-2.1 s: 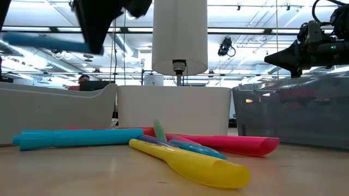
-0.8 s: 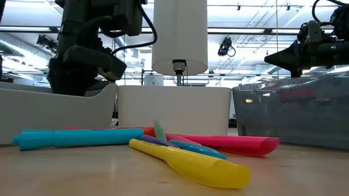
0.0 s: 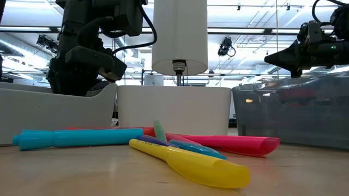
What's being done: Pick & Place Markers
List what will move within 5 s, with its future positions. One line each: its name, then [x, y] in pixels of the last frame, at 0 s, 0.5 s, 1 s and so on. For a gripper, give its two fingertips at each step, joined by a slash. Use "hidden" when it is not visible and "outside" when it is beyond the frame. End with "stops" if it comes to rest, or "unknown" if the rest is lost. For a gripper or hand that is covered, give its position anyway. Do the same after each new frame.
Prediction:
robot's left gripper: [65, 117]/[68, 117] [62, 117]/[64, 117] [65, 117]/[68, 117] [77, 88]/[84, 82] [75, 66]/[87, 51] [89, 41]/[101, 25] [109, 42]/[126, 24] [99, 39]/[117, 20] [105, 54]/[122, 40] [110, 81]/[125, 75] [108, 113]/[121, 116]

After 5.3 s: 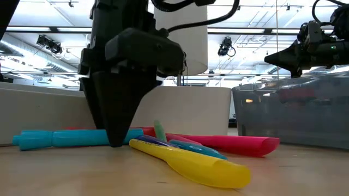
teal marker: [77, 138] [77, 139] [80, 141] [75, 137] [87, 92] [107, 33] [96, 24] [92, 19] [72, 29] [44, 60] [32, 83]
yellow highlighter: [194, 166] [194, 166] [201, 170] stops
purple pen: [159, 144] [159, 144] [168, 146] stops
turquoise pen: [198, 150] [198, 150] [204, 152] stops
robot's left gripper: [103, 131]/[115, 140] [106, 138]/[117, 146] [115, 143]/[119, 144] [112, 139]/[117, 141] [121, 97]/[125, 96] [148, 35]/[154, 29] [125, 38]/[130, 35] [120, 27]/[124, 24] [102, 35]/[105, 33] [68, 71]/[71, 70] [55, 90]/[57, 89]

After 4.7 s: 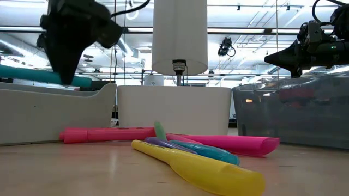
teal marker: [34, 75] [31, 88] hidden hidden hidden hidden hidden hidden hidden hidden hidden
robot's left gripper: [61, 81]/[63, 80] [56, 92]/[57, 91] [55, 105]/[57, 106] [55, 107]/[59, 107] [54, 106]/[59, 107] [58, 98]/[64, 96] [61, 76]/[66, 74] [91, 60]/[99, 57] [107, 66]/[118, 63] [114, 68]/[127, 65] [117, 100]/[130, 106]

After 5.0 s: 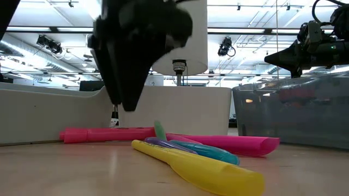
red marker: [110, 134] [110, 134] [110, 135] [111, 135] [106, 122] [99, 85] [93, 48] [79, 39] [68, 40] hidden hidden
green pen: [160, 133] [160, 133] [160, 133] [161, 133] [161, 134] [156, 137] [151, 140] stops
robot's left gripper: [117, 100]/[130, 106] [117, 125]/[128, 138] [113, 131]/[122, 141] [114, 134]/[120, 139] [114, 114]/[117, 116] [109, 64]/[116, 63] [102, 49]/[109, 46] [93, 42]/[100, 40] [72, 51]/[77, 50] [30, 87]/[35, 87] [10, 103]/[14, 104]

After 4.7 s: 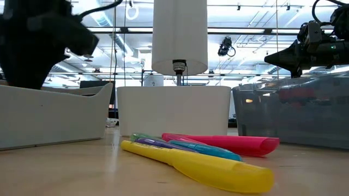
robot's left gripper: [16, 97]/[21, 98] [8, 102]/[13, 103] outside/[5, 102] outside/[13, 104] outside/[16, 104] [39, 75]/[45, 69] [69, 39]/[61, 19] [80, 35]/[57, 14] [96, 37]/[70, 20] [97, 38]/[73, 20] [126, 36]/[105, 19]

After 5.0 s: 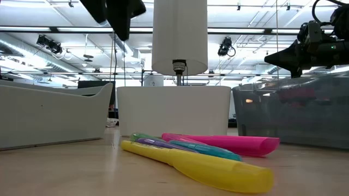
green pen: [150, 140] [150, 140] [150, 140] [150, 140] [150, 140] [148, 139] [144, 135] [141, 127] [147, 85] [155, 39] [160, 38]
robot's left gripper: [126, 36]/[105, 19] [141, 63]/[123, 51] [148, 103]/[127, 102] [156, 119]/[133, 124] [153, 132]/[127, 139] [143, 141]/[119, 146] [132, 143]/[126, 144] [137, 128]/[132, 129] [145, 79]/[140, 79] [153, 41]/[150, 39] [158, 40]/[155, 39]

